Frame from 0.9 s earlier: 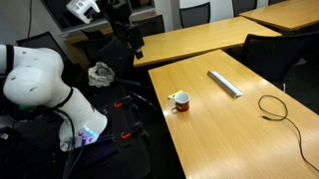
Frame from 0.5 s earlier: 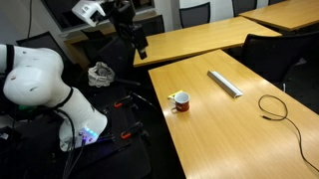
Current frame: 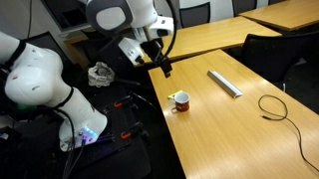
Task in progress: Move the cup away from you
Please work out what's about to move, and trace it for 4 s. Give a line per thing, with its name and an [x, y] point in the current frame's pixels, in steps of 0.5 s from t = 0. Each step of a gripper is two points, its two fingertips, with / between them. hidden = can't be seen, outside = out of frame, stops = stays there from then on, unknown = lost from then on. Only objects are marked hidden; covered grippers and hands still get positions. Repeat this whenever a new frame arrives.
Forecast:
red and white mug: [181, 102] [181, 102] [181, 102] [181, 102] [181, 102] [182, 104] [186, 106] [192, 105] [198, 104]
gripper: [168, 75]/[158, 66] [179, 90]/[172, 79] [183, 98]/[178, 87] [182, 99]/[180, 89] [182, 99]/[181, 94] [181, 98]/[181, 97] [186, 100]/[186, 99] [196, 99]/[196, 98] [200, 98]/[199, 96]

